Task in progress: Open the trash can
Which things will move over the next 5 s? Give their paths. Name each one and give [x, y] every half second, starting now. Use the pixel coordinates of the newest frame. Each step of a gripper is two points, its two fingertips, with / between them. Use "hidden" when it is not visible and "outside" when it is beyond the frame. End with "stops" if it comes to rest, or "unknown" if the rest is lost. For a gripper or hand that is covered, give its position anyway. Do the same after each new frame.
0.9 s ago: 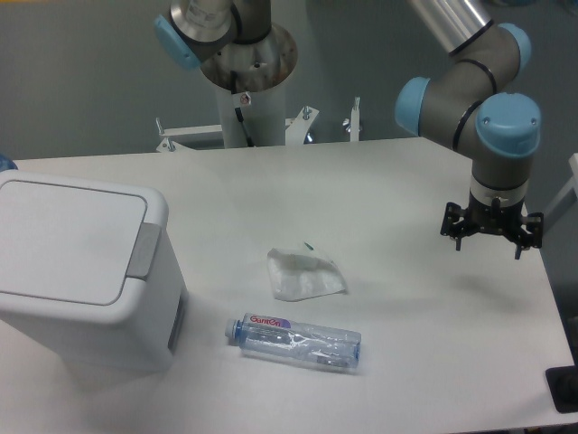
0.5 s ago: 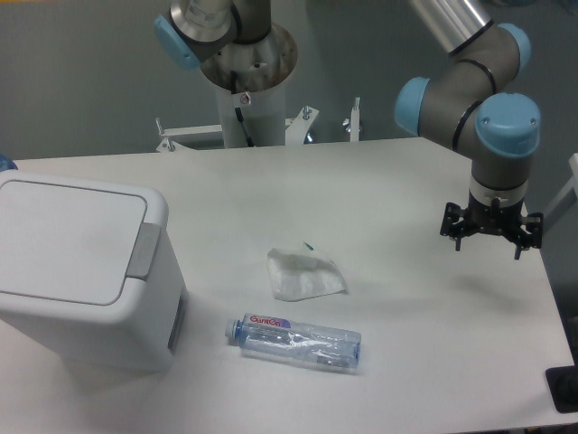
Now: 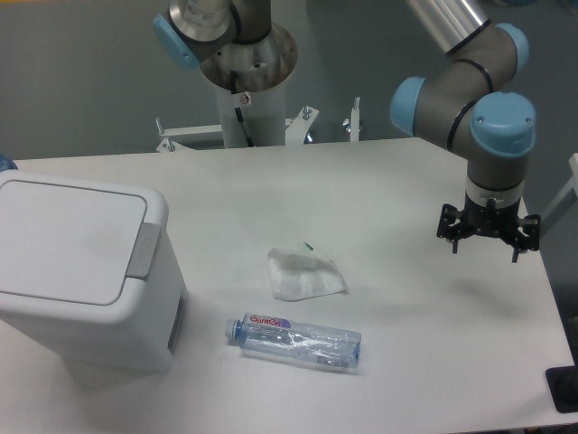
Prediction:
gripper: [513, 257]/[458, 248] [504, 263]/[449, 263] [497, 271]/[440, 274] [462, 284]/[405, 291] [407, 292]/[344, 298] [331, 284]/[261, 280] [293, 265]/[224, 257] [231, 275]/[163, 262] [228, 273]/[161, 261] [221, 271]/[154, 258] [220, 270]/[153, 258]

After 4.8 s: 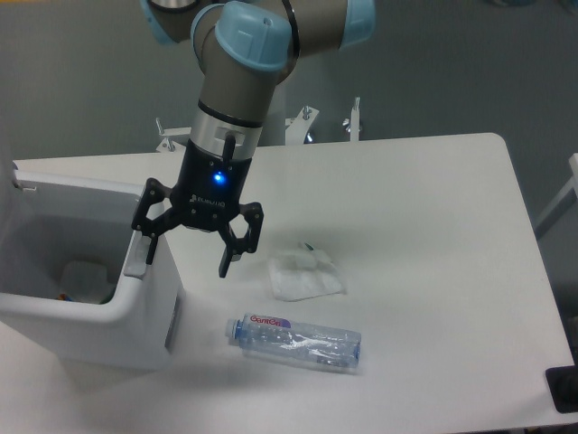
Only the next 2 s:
gripper: [220, 271]/[153, 258] [220, 269]/[152, 255] [325, 280]/[258, 271] [462, 241]/[401, 243] [492, 226]/[435, 226]

